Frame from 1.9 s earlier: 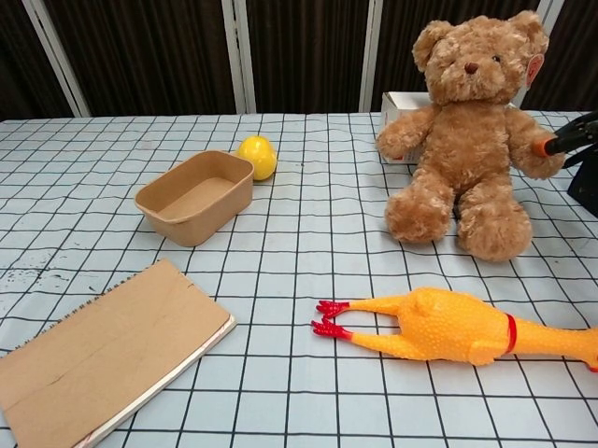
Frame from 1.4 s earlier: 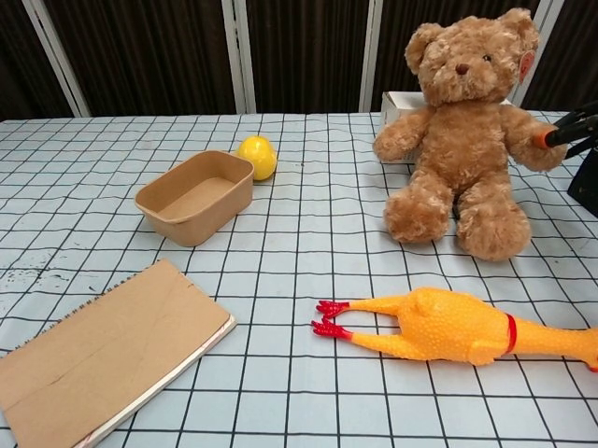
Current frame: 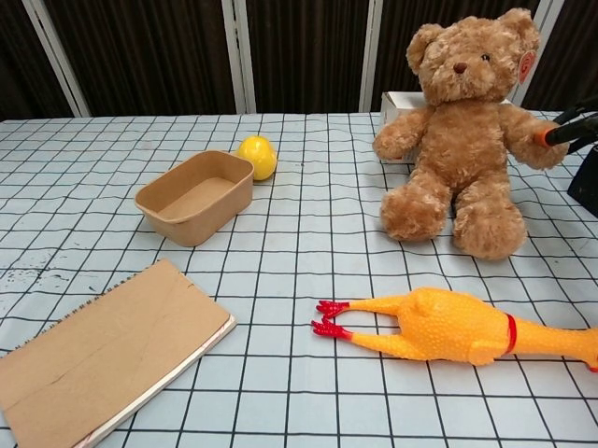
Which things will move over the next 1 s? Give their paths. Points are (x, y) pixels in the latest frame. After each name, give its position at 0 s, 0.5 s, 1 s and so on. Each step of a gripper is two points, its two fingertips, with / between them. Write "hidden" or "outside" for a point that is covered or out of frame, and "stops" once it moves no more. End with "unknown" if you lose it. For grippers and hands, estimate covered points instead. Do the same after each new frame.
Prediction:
black gripper with orange tips: (535, 139)/(540, 130) (530, 140)/(534, 119) outside

